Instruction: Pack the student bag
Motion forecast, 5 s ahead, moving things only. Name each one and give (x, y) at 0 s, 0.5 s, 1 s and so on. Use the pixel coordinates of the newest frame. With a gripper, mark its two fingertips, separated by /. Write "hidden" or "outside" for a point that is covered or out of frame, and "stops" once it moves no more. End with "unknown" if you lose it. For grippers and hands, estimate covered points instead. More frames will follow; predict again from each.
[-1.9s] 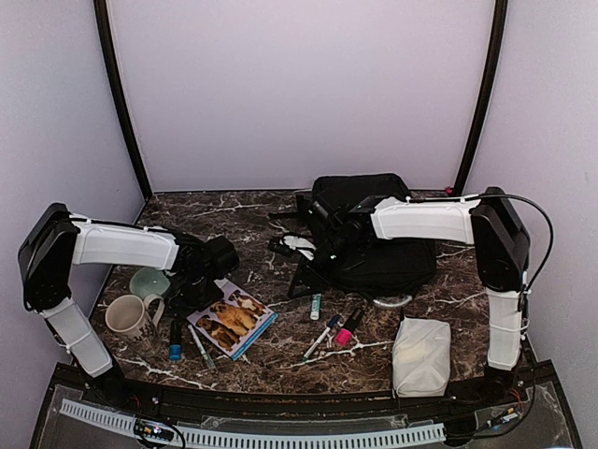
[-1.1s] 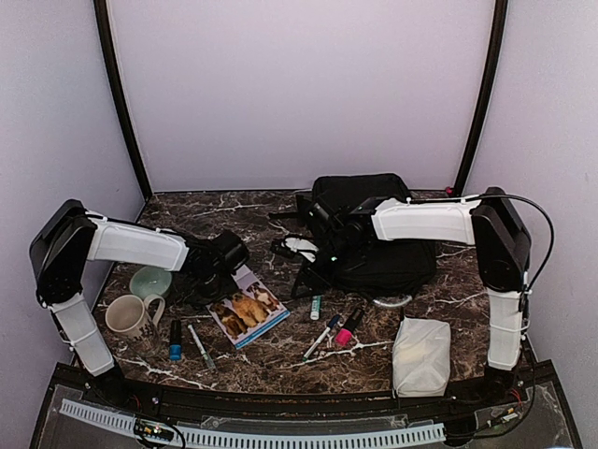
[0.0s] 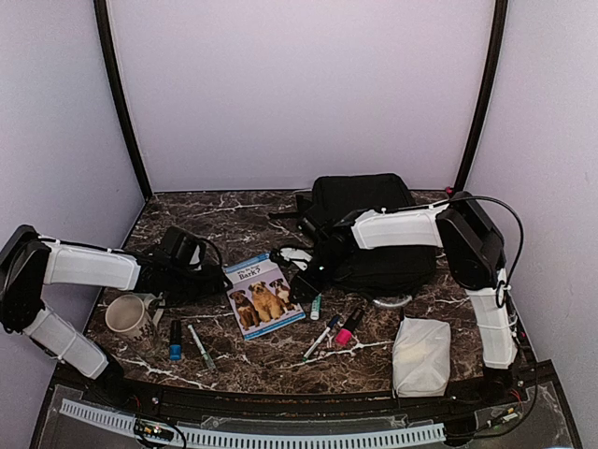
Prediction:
dog picture book: (263, 296) (266, 295) (268, 290) (267, 285) (265, 242) (273, 205) (283, 190) (283, 186) (282, 187) (284, 188) (320, 182)
robot's left gripper: (213, 293)/(232, 286) (230, 292)/(245, 283) (239, 287)/(248, 280) (248, 285)/(251, 282) (246, 237)/(247, 236) (257, 195)/(258, 194) (263, 189)/(263, 188) (262, 183)/(262, 182) (260, 186)/(260, 186) (257, 189)/(258, 189) (248, 194)/(257, 193)
robot's right gripper: (292, 301)/(299, 292) (294, 295)/(298, 290) (293, 294)/(297, 290) (293, 294)/(296, 290) (305, 248)/(311, 239) (338, 192)/(355, 176) (323, 206)/(330, 202) (304, 204)/(304, 206) (302, 208)/(300, 212) (303, 209)/(302, 210) (334, 194)/(335, 194)

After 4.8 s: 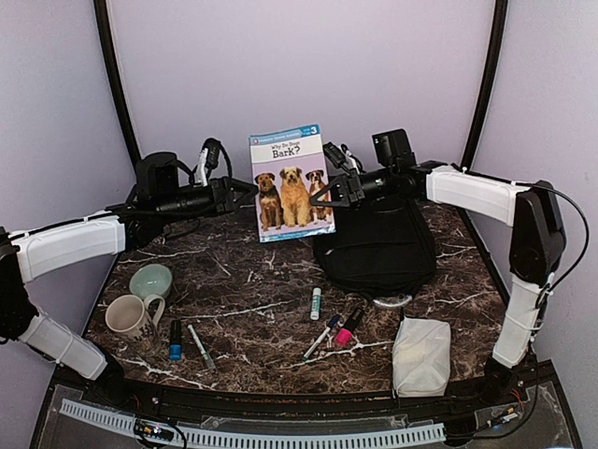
dog picture book: (292, 183) (382, 178) (437, 184) (435, 186) (438, 188) (437, 192) (426, 209) (408, 247) (405, 277) (401, 296) (392, 280)
robot's left gripper: (251, 193)/(258, 190) (283, 202)/(294, 208) (357, 248)/(365, 263) (360, 272)/(366, 290) (368, 271)/(370, 277) (380, 252)/(380, 253) (378, 215)/(379, 215) (375, 209)/(376, 209) stops
robot's right gripper: (313, 202)/(313, 202) (413, 183)/(414, 184) (448, 205)/(448, 205) (446, 206)/(447, 206) (449, 211)/(450, 211) (455, 216)/(455, 216) (449, 233)/(449, 232) (434, 268)/(434, 268) (432, 285)/(432, 285) (426, 306)/(426, 306) (411, 284)/(411, 285)

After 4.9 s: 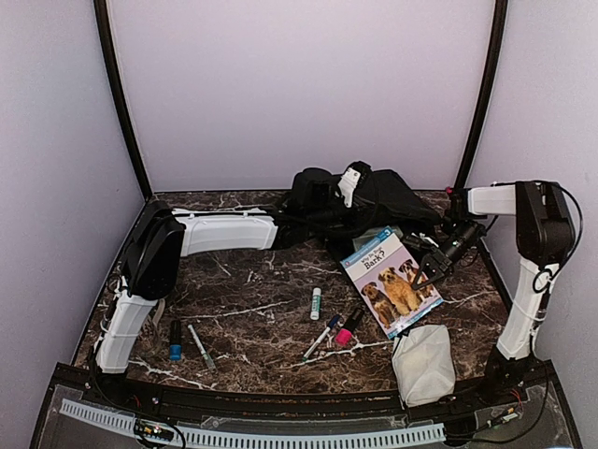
dog picture book: (392, 283) (392, 270) (393, 257) (393, 259) (393, 260) (392, 261) (392, 261) (387, 253) (379, 241) (377, 235) (377, 235)
robot's left gripper: (376, 207)/(376, 208) (378, 206)/(379, 206) (382, 208)/(383, 209) (382, 212)/(383, 213) (382, 213)/(382, 213) stops
robot's right gripper: (414, 288)/(415, 288) (409, 275)/(409, 276) (409, 264)/(409, 265) (408, 257)/(414, 266) (422, 261)/(434, 263) (433, 280)/(440, 268) (420, 289)/(425, 271) (412, 290)/(416, 273) (405, 264)/(410, 251) (405, 257)/(412, 244) (408, 272)/(415, 256)

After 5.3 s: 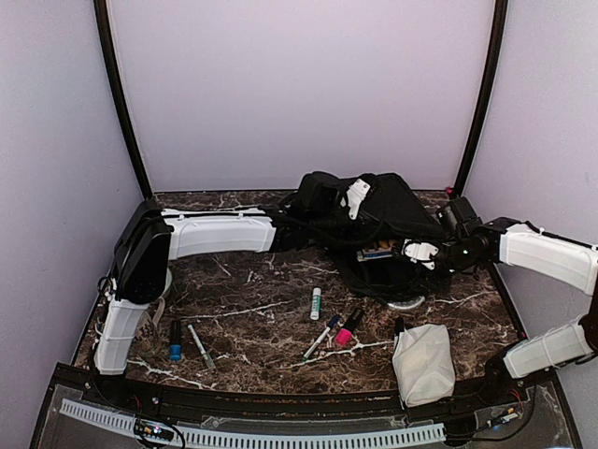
white zippered pouch: (423, 364) (423, 364) (423, 364) (423, 362) (421, 348) (433, 339) (440, 340) (442, 340) (443, 341) (437, 343) (419, 347)
robot's left gripper: (377, 224)/(379, 225) (355, 260)/(365, 268) (331, 269)/(343, 279) (324, 287)/(337, 297) (329, 286)/(341, 297) (335, 294)/(347, 304) (338, 295)/(349, 306) (342, 300)/(352, 312) (343, 305)/(352, 317) (339, 306)/(349, 318) (336, 305)/(347, 318)
robot's right gripper: (413, 287)/(417, 271) (409, 313)/(411, 298) (402, 329)/(404, 316) (395, 328)/(395, 328) (394, 301)/(394, 300) (416, 288)/(417, 284) (428, 284)/(432, 272) (461, 287)/(464, 263) (484, 312)/(471, 270) (455, 326)/(430, 293) (432, 327)/(425, 319)

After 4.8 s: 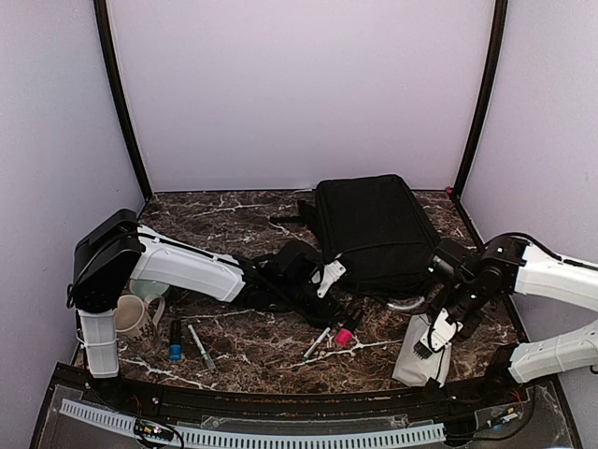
white zippered pouch: (425, 348) (408, 342) (414, 320) (415, 324) (417, 324) (422, 323) (448, 310) (459, 297) (451, 282) (443, 271) (410, 255)
robot's left gripper: (337, 306)/(347, 318) (335, 307)/(345, 319) (333, 308)/(343, 320) (334, 304)/(344, 317) (338, 299)/(348, 312) (347, 280)/(358, 295) (365, 267)/(372, 286) (377, 271)/(382, 290) (382, 270)/(383, 271) (389, 228)/(390, 229) (388, 218)/(388, 219)
robot's right gripper: (449, 334)/(432, 319) (423, 322)/(423, 321) (426, 304)/(424, 294) (440, 339)/(426, 301) (422, 338)/(410, 307) (415, 332)/(412, 325) (443, 306)/(443, 304) (458, 294)/(458, 293) (455, 275)/(455, 274) (438, 264)/(438, 262) (407, 251)/(407, 250)

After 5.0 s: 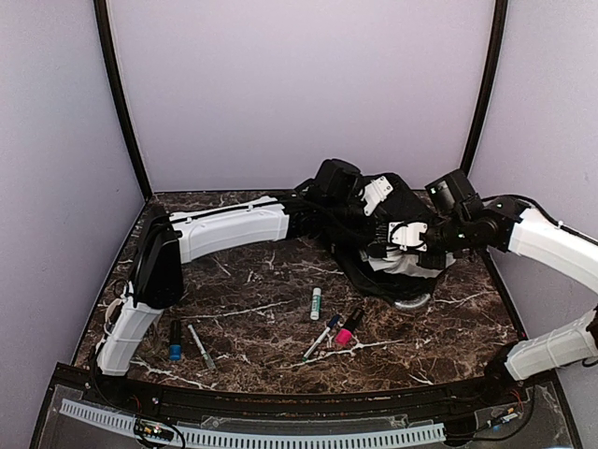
white zippered pouch: (409, 254) (398, 247) (406, 273) (392, 258) (378, 243) (366, 230) (366, 230) hidden hidden hidden hidden
robot's left gripper: (387, 218)/(388, 219) (382, 211)/(383, 212) (375, 202)/(376, 202) (374, 192)/(375, 193) (374, 192)/(374, 193) (372, 197)/(373, 198) (371, 202)/(372, 203) (371, 224)/(372, 225) (374, 266)/(377, 271) (330, 272)/(338, 288) (287, 258)/(297, 270)
robot's right gripper: (405, 249)/(405, 248) (394, 242)/(394, 240) (402, 267)/(402, 265) (376, 229)/(376, 227) (362, 217)/(362, 216) (367, 228)/(366, 211) (377, 244)/(379, 216) (411, 291)/(415, 261) (421, 241)/(430, 219) (370, 248)/(378, 234) (366, 258)/(374, 247)

